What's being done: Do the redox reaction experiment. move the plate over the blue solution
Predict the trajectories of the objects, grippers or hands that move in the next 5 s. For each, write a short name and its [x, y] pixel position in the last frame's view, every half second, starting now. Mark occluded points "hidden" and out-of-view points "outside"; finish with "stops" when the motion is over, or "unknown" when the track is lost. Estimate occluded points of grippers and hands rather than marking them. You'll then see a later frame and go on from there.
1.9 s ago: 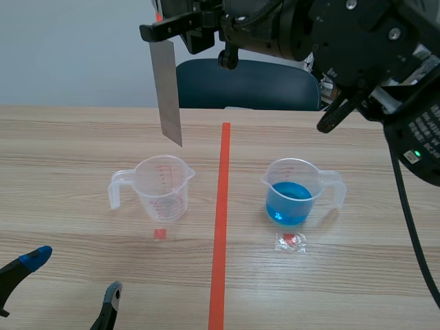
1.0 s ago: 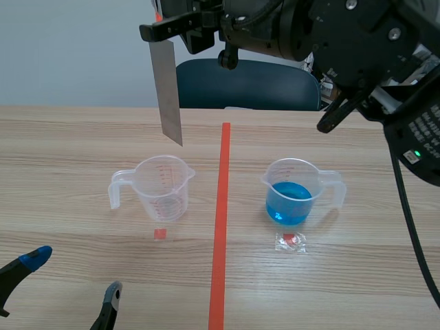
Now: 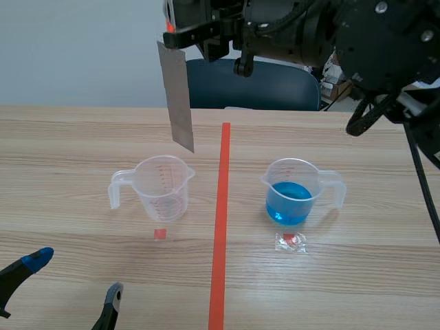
metal plate with orange ribbon: [178, 96] [209, 96] [265, 104] [292, 100] [318, 97] [328, 100] [317, 101] [311, 99] [309, 96] stops
robot's left gripper: [80, 276] [80, 276] [47, 298] [13, 305] [58, 265] [76, 242] [124, 212] [165, 191] [178, 190] [206, 182] [213, 172]
robot's right gripper: [183, 9] [223, 3] [288, 5] [335, 0] outside [359, 8] [353, 7] outside outside outside outside

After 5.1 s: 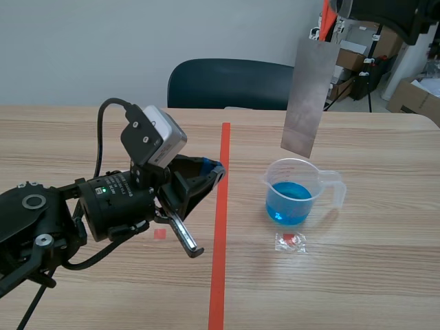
robot's left gripper: [218, 174] [240, 162] [243, 159] [246, 153] [256, 161] stops

